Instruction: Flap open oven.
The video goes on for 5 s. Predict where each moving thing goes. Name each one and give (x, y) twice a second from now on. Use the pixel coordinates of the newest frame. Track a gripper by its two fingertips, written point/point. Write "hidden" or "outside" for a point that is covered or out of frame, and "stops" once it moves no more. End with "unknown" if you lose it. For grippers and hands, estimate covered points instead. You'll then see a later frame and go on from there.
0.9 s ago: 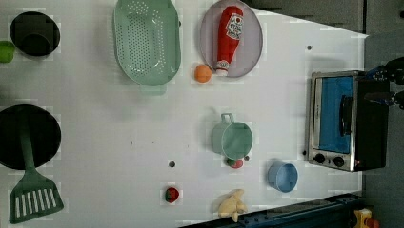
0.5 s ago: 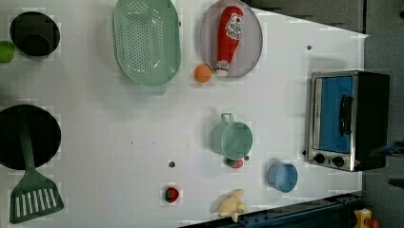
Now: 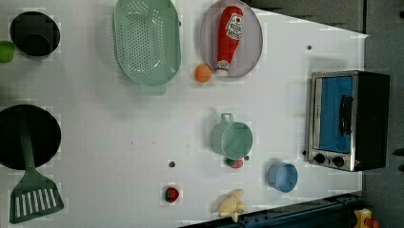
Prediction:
blue oven door with black handle: (336, 115) (336, 115) (336, 115) (336, 115) (336, 115) (336, 115) (336, 115) (330, 114) (314, 113) (306, 113) (302, 113)
robot gripper: (393, 153)/(399, 168) (383, 139)/(388, 148) (376, 127)/(380, 130) (366, 118)/(372, 120) (350, 117)/(357, 119) (345, 118)/(351, 119) (342, 117)/(347, 119) (325, 117)/(331, 118) (298, 117)/(303, 118) (288, 117)/(294, 118) (289, 107)/(295, 110)

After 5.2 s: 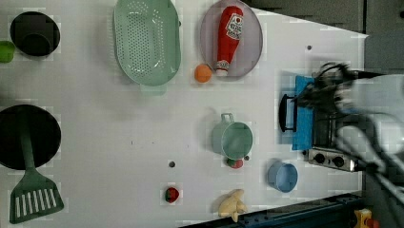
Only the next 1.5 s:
robot gripper: (293, 100)/(299, 104) (365, 100)/(369, 107) (395, 110)/(398, 116) (383, 114)/(387, 121)

